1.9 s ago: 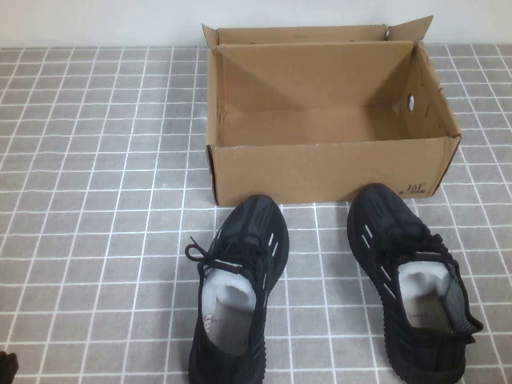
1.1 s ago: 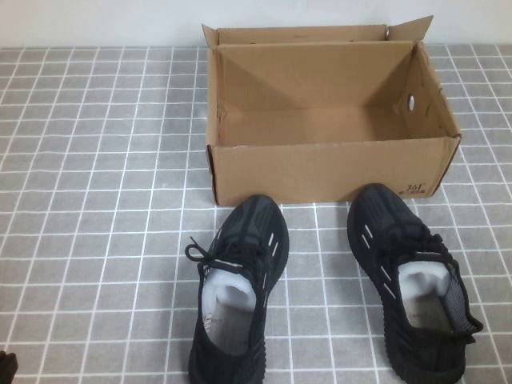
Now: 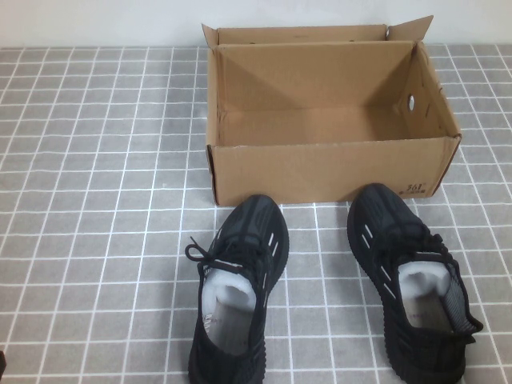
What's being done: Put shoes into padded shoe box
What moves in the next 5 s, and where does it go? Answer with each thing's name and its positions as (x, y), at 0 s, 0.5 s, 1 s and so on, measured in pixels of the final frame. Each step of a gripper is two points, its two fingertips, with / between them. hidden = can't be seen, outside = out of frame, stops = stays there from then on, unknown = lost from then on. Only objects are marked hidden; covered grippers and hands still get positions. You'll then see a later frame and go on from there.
black sneaker: (411, 284) (411, 284) (411, 284) (411, 284) (411, 284) (411, 284) (409, 263) (408, 152) (332, 86) (340, 60) (310, 66)
robot's right gripper: outside outside outside outside (448, 248)/(461, 218) (422, 225)/(431, 207) (442, 170)/(442, 170) (464, 15)/(464, 15) outside outside outside

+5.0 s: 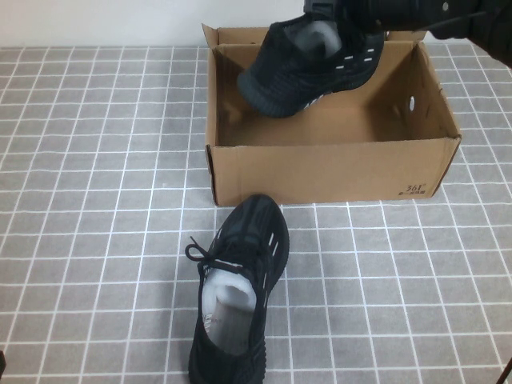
black sneaker: (310, 66) (317, 56) (343, 49) (336, 56) (329, 63) (304, 72) (303, 81) (304, 104) (305, 110) stops
open cardboard shoe box: (328, 115) (328, 115) (328, 115) (329, 115) (329, 114) (318, 116) stops

